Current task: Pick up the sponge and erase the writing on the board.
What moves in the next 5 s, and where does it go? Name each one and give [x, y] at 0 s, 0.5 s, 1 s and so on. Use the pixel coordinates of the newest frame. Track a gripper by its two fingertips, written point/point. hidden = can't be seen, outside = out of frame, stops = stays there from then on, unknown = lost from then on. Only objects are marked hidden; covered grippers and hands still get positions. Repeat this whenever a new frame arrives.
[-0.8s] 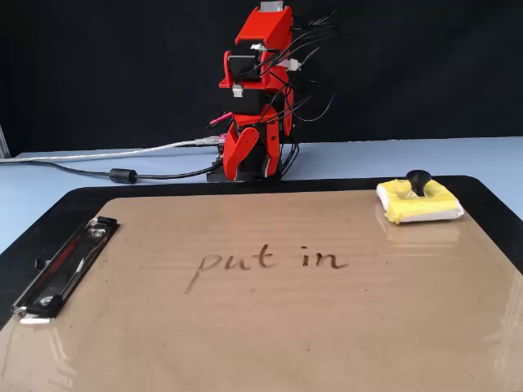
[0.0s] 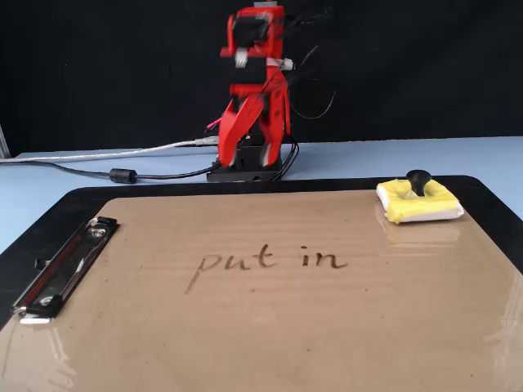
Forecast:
yellow sponge with black knob: [419, 200] [419, 200] [419, 200] [420, 201] [421, 200] [419, 200] [360, 212] [241, 236] [216, 240] [204, 244] [217, 229]
red robot gripper: [226, 166]/[268, 165] [353, 155]/[386, 145] [429, 163]/[454, 148] [427, 201]/[450, 185] [431, 200]/[447, 189] [420, 199]/[434, 188] [355, 212]/[373, 205] [225, 235]/[251, 237] [196, 242]/[214, 244] [182, 242]/[199, 245] [197, 229]/[212, 231]

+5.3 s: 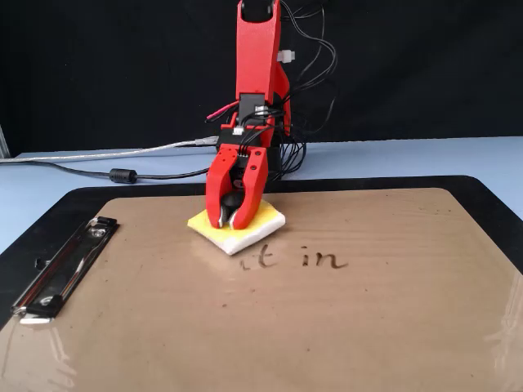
yellow sponge with black knob: [236, 222] [250, 243] [263, 238] [279, 223] [298, 218] [343, 215] [404, 208] [427, 203] [424, 201] stops
red robot gripper: [219, 226]/[234, 228] [233, 249]/[251, 248] [249, 242]/[267, 242] [270, 228]/[287, 228] [293, 225]/[310, 224] [345, 221]/[361, 217] [417, 212]/[431, 204] [443, 206]/[456, 196] [412, 199]/[428, 190] [340, 188]/[365, 183] [268, 177]/[302, 176]

